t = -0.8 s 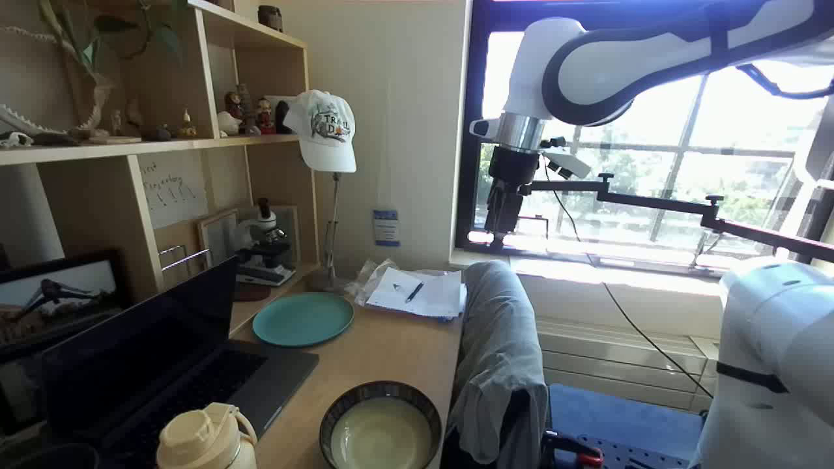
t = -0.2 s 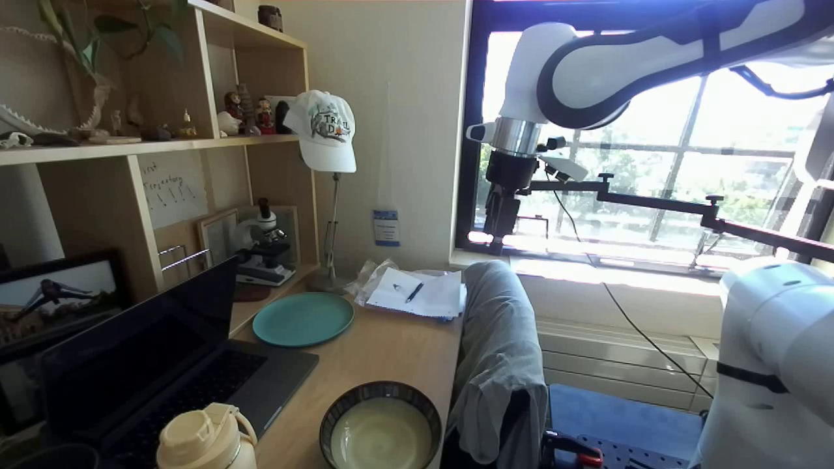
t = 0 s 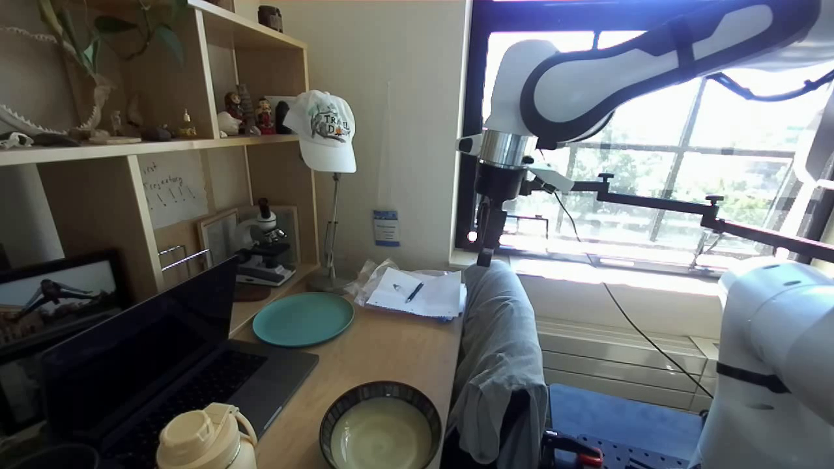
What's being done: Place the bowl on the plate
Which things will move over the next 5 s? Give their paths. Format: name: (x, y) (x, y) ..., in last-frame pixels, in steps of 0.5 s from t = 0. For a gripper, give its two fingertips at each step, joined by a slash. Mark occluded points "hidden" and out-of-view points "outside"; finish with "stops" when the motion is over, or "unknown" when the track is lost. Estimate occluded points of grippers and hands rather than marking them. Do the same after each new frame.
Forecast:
dark-rimmed bowl: (380, 429) (380, 429) (380, 429) (380, 429) (381, 428) (383, 427) (380, 423) (360, 400) (335, 334) (317, 270) (313, 255)
gripper: (477, 245)/(482, 264) (432, 300)/(428, 320) (412, 359)/(401, 385) (417, 387)/(405, 417) (423, 402)/(413, 429) (411, 405)/(406, 414) (406, 390)/(403, 396) (393, 369)/(390, 371) (376, 315)/(373, 316) (361, 262)/(358, 261) (356, 248)/(352, 246)

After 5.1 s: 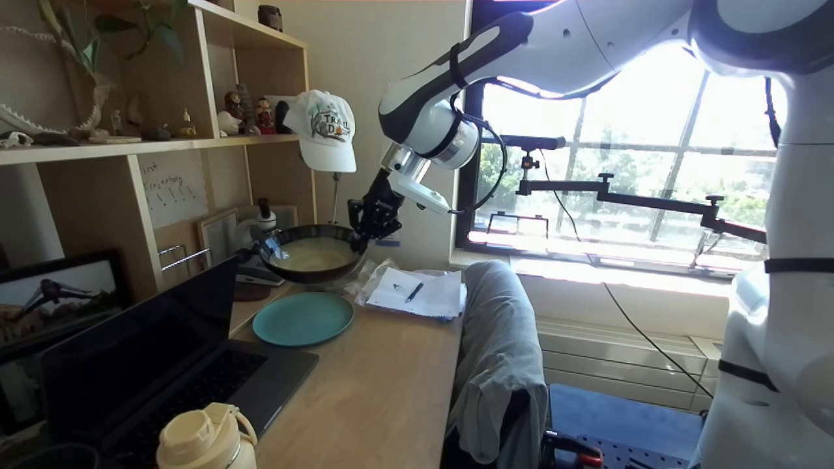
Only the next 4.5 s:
dark-rimmed bowl: (313, 254) (320, 288) (317, 290) (313, 289) (313, 292) (306, 303) stops
gripper: (357, 250)/(353, 249) (364, 283)/(360, 282) (356, 285)/(353, 285) (350, 287)/(347, 287) (347, 294)/(344, 293) (342, 305)/(339, 304) (346, 305)/(332, 299) (346, 279)/(318, 266) (353, 255)/(320, 246) (372, 253)/(338, 255)

